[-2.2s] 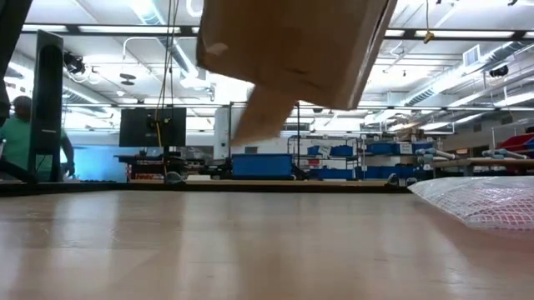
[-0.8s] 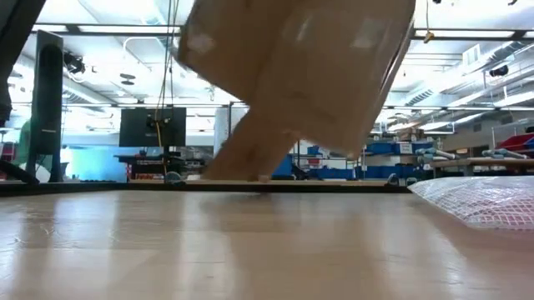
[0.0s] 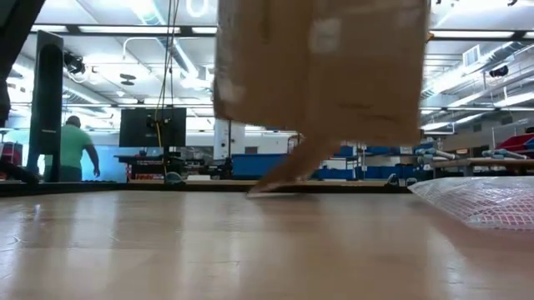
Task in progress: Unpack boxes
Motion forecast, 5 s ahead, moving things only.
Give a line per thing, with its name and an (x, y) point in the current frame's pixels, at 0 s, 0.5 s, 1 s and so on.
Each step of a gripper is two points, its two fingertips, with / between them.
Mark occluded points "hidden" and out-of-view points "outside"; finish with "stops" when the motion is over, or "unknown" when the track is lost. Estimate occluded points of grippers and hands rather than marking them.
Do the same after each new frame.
brown cardboard box: (321, 62) (322, 80) (279, 90) (260, 93) (257, 94) (256, 95) (254, 101) (263, 108) (289, 152) stops
left gripper: outside outside outside outside outside outside (226, 33)/(235, 33) (209, 54)/(222, 54) (191, 72)/(216, 88) (140, 22)/(172, 32) outside
right gripper: outside (434, 18)/(441, 20) (405, 19)/(409, 22) outside outside (404, 33)/(407, 39) (358, 10)/(362, 25) (356, 20)/(363, 32) (377, 23)/(383, 37) (375, 27)/(376, 37) (373, 33)/(376, 37)

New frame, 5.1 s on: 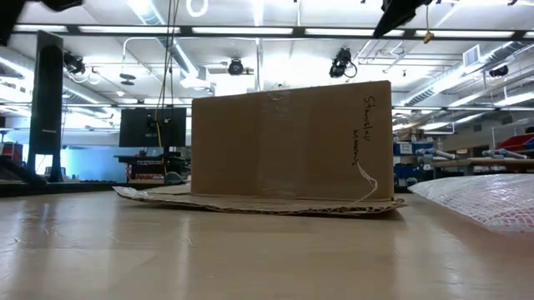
red box cutter: hidden hidden hidden hidden (15, 201) (15, 201) (21, 201) (36, 200) (44, 202) stops
left gripper: outside outside outside outside (0, 140)/(20, 134) (0, 184)/(12, 182) (3, 200)/(17, 203) (15, 193)/(27, 196) (36, 125)/(58, 130) (39, 157)/(73, 153) (42, 198)/(78, 198)
right gripper: (373, 34)/(375, 37) (369, 44)/(371, 59) (376, 58)/(379, 68) (384, 71)/(387, 77) (388, 80)/(391, 84) (385, 81)/(388, 85) (385, 82)/(388, 86) (374, 76)/(377, 79) (357, 39)/(361, 44) (356, 32)/(359, 37) (364, 39)/(367, 44)

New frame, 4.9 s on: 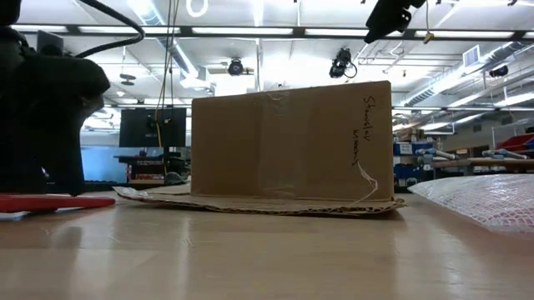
red box cutter: (46, 203) (57, 200) (46, 175) (44, 206) (40, 205) (31, 205) (29, 208) (30, 204) (30, 205) (40, 197) (38, 204)
left gripper: (38, 197)/(77, 196) (73, 203)/(86, 208) (50, 177)/(61, 182) (49, 94)/(67, 94) (18, 146)/(31, 145) (0, 195)/(2, 192) (0, 193)/(0, 189) (0, 204)/(0, 199) (0, 209)/(17, 203) (7, 190)/(27, 187) (4, 199)/(19, 196)
right gripper: (365, 39)/(367, 43) (363, 35)/(365, 49) (363, 35)/(365, 49) (362, 28)/(364, 42) (371, 30)/(370, 45) (375, 32)/(375, 48) (373, 29)/(374, 46) (374, 20)/(376, 43) (374, 22)/(375, 43) (380, 22)/(377, 43) (382, 28)/(381, 43)

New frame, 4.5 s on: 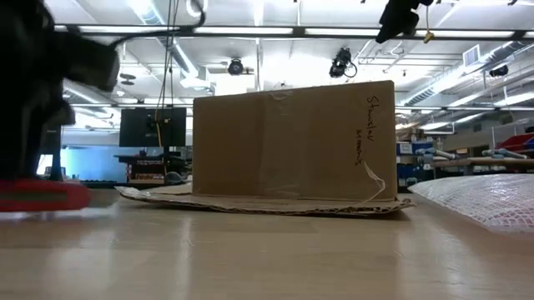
red box cutter: (40, 197) (38, 204) (37, 211) (35, 217) (35, 216) (41, 204) (57, 175) (115, 96) (188, 3) hidden hidden
left gripper: (7, 190)/(27, 187) (4, 199)/(19, 196) (2, 209)/(11, 204) (0, 218)/(3, 213) (0, 218)/(1, 212) (5, 209)/(8, 203) (19, 185)/(28, 180) (77, 108)/(89, 103) (152, 14)/(162, 8) outside outside
right gripper: (380, 22)/(377, 43) (382, 28)/(381, 43) (384, 34)/(385, 44) (386, 40)/(390, 45) (388, 42)/(391, 47) (388, 43)/(391, 47) (386, 43)/(390, 47) (382, 31)/(385, 34) (377, 13)/(380, 16) outside outside

